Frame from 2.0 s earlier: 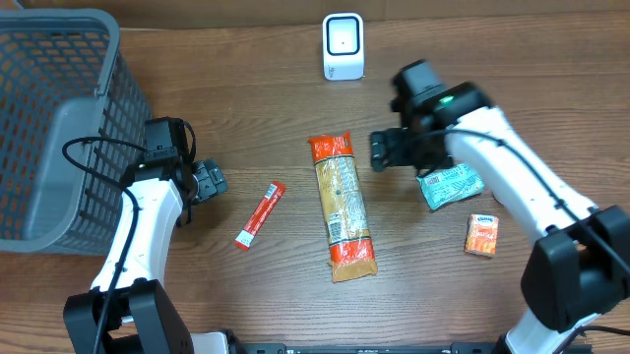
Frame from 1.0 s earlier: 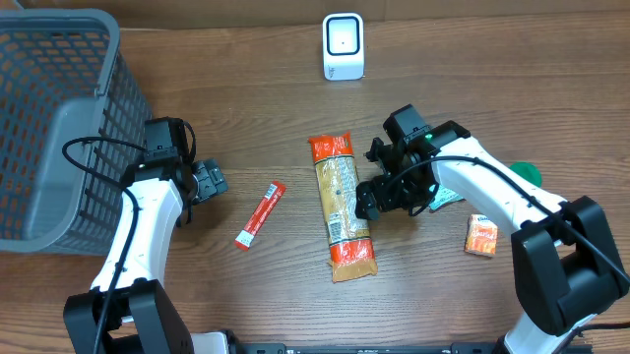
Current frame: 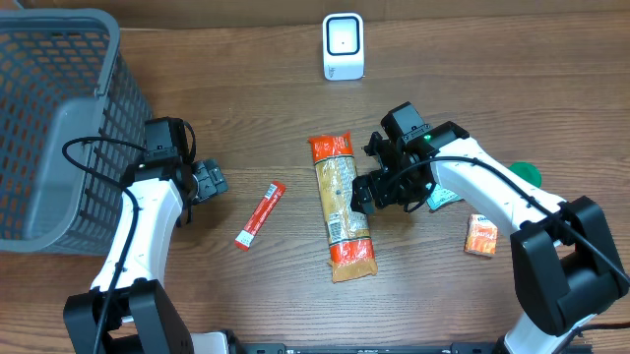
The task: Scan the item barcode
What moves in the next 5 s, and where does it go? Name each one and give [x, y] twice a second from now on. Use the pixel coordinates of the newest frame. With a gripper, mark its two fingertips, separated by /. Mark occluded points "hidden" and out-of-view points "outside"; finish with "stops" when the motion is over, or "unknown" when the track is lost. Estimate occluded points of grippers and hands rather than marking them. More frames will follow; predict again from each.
robot's right gripper: [355, 210]/[392, 199] [354, 209]/[392, 199] [354, 209]/[392, 199] [354, 209]/[392, 199] [357, 211]/[394, 200] [355, 174]/[396, 163] [348, 194]/[381, 181] [348, 212]/[378, 199] [344, 205]/[372, 194] [331, 183]/[359, 174] [329, 181]/[356, 171]

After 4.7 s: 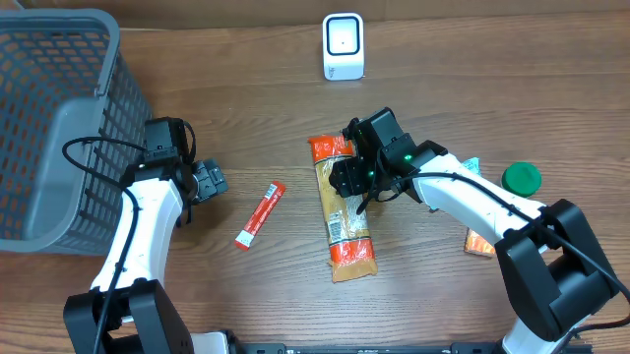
spaghetti pack with orange ends: [343, 206] [343, 206] [341, 212] [349, 219] [357, 223] [357, 223] [360, 223] [366, 222] [372, 221] [376, 209] [379, 197]
robot's right gripper: [332, 182]/[359, 173] [327, 176]/[356, 166] [325, 190]/[351, 182] [343, 205]/[371, 192] [336, 217]/[374, 196] [338, 219]/[376, 197] [353, 234]/[385, 203] [346, 222]/[379, 192] [346, 213]/[372, 192] [354, 205]/[359, 201] [360, 178]/[366, 175]

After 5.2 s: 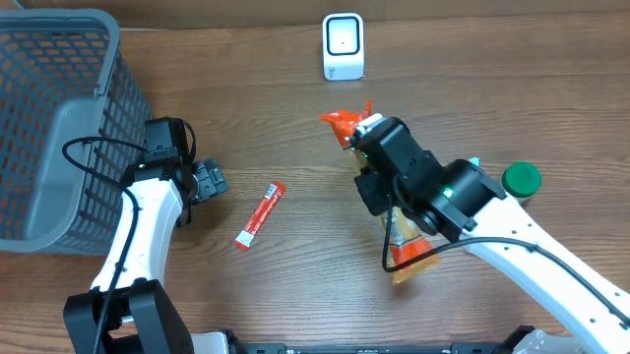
spaghetti pack with orange ends: [381, 192] [385, 197] [389, 202] [387, 181] [362, 71] [342, 18] [334, 9] [330, 22] [336, 18] [411, 81] [422, 117]
robot's right gripper: [373, 175]/[380, 171] [378, 181]/[385, 178] [381, 181]/[388, 177] [382, 156]/[389, 153] [350, 37]/[357, 32] outside outside [316, 16]/[319, 12] [322, 13]/[325, 8] [408, 62]/[415, 58] [443, 126]/[450, 125]

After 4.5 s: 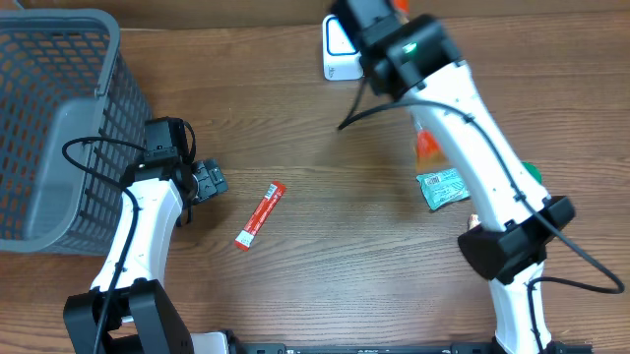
spaghetti pack with orange ends: [411, 81] [422, 117] [433, 154] [444, 191] stops
robot's right gripper: [408, 62]/[415, 58] [443, 126]/[450, 125] [442, 154]/[449, 153] [438, 169]/[458, 166] [422, 151]/[443, 149] [317, 149]/[317, 149] [282, 206]/[282, 206] [284, 211]/[284, 211] [280, 208]/[280, 208] [282, 217]/[282, 217] [287, 222]/[287, 222]

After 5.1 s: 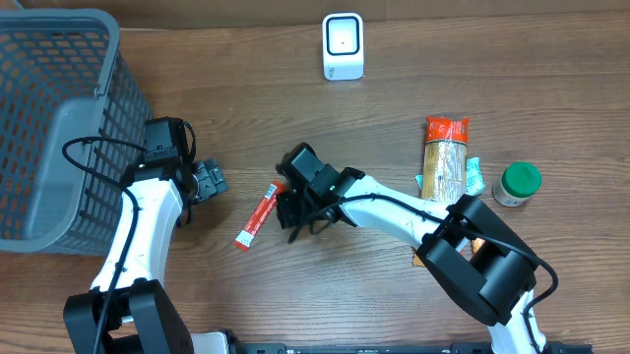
red stick sachet: [260, 214] [260, 214] [278, 213] [343, 198] [354, 198] [354, 198] [351, 198] [350, 198] [335, 201] [328, 207] [324, 211]
robot's right gripper: [278, 215]/[278, 215] [254, 191]/[263, 190] [274, 215]/[276, 214] [345, 191]/[354, 190] [373, 193]/[373, 193] [370, 198]/[370, 198] [360, 196]/[360, 196] [354, 191]/[356, 192] [323, 206]/[331, 205] [327, 199]/[328, 199] [286, 227]/[286, 227]

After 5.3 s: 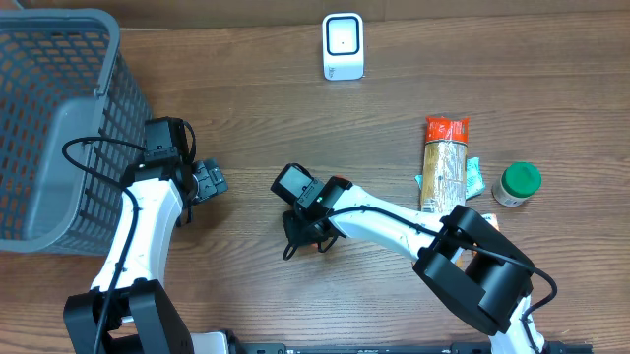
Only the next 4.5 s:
red stick sachet: [324, 211] [328, 210] [333, 208] [333, 208] [333, 208] [333, 208] [333, 208] [334, 202] [337, 191] [340, 180]
robot's right gripper: [299, 237]/[302, 236] [331, 244]/[336, 243] [343, 222]/[358, 217] [352, 219]/[365, 211] [352, 217]/[362, 209] [341, 225]/[351, 216] [345, 224]/[354, 214] [354, 221]/[354, 221] [367, 204]/[367, 204] [378, 204]/[378, 204]

